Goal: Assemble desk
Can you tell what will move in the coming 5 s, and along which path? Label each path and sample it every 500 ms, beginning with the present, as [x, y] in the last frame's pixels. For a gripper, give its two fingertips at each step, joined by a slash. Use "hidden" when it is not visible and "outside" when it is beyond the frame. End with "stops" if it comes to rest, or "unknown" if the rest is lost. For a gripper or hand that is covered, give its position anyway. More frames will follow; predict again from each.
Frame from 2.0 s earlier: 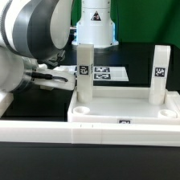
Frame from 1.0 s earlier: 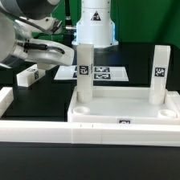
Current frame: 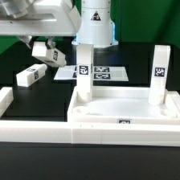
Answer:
white table leg: [49, 55] [45, 62] [48, 49] [46, 51] [47, 55] [65, 58] [92, 59] [113, 61] [132, 63] [151, 65] [159, 66]
gripper: [37, 47]/[49, 47] [33, 51]/[46, 51] [39, 29]/[53, 28] [34, 33]/[49, 33] [40, 33]/[57, 33] [64, 33]/[80, 33] [90, 35]/[107, 35] [113, 39]/[131, 39] [127, 38]/[145, 38] [146, 39]/[163, 39] [153, 40]/[170, 39]

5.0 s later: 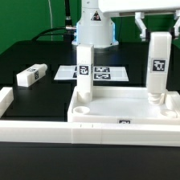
white table leg: [159, 66] [165, 69] [170, 72] [171, 74] [172, 77] [173, 79] [171, 82] [171, 84] stops
gripper: [153, 40]/[170, 39] [160, 43]/[177, 42] [164, 45]/outside [165, 51]/outside [165, 52]/outside [166, 54]/outside [165, 57]/outside [164, 61]/outside [155, 61]/outside [152, 47]/outside [151, 44]/outside

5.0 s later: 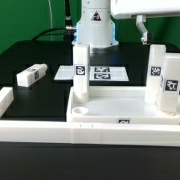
gripper: [151, 44]/outside [143, 50]/outside [152, 53]/outside [152, 60]/outside [163, 61]/[178, 61] [163, 60]/[178, 62] [163, 60]/[178, 63] [165, 60]/[178, 63] [169, 60]/[176, 64] [167, 58]/[178, 66] [160, 59]/outside

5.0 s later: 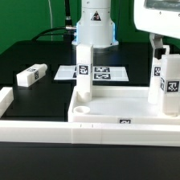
gripper: [160, 59]/outside [156, 60]/outside [155, 61]/outside [152, 62]/outside [162, 62]/[178, 63] [162, 62]/[178, 63] [162, 62]/[177, 65] [166, 62]/[178, 65] [170, 61]/[178, 66] [162, 59]/outside [157, 60]/outside

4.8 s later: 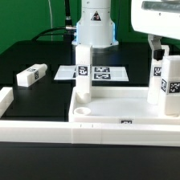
white table leg: [172, 86] [172, 86] [172, 86] [172, 86] [170, 87] [168, 87] [168, 87] [168, 87] [169, 87] [170, 87] [171, 87]
gripper: [159, 60]/outside [155, 62]/outside [154, 65]/outside [153, 68]/outside [162, 67]/[178, 67] [162, 67]/[178, 68] [163, 66]/[178, 69] [166, 67]/[178, 70] [167, 67]/[176, 71] [170, 66]/[178, 72] [162, 64]/outside

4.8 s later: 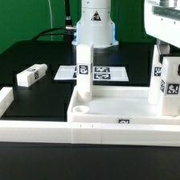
white table leg: [171, 87] [171, 87] [171, 87] [171, 87] [170, 87] [167, 88] [166, 88] [166, 88] [167, 88] [171, 88] [171, 88]
gripper: [165, 64]/outside [159, 65]/outside [155, 66]/outside [154, 67]/outside [155, 69]/outside [162, 68]/[178, 68] [160, 68]/[177, 70] [161, 68]/[175, 71] [165, 68]/[175, 72] [171, 67]/[175, 72] [166, 65]/outside

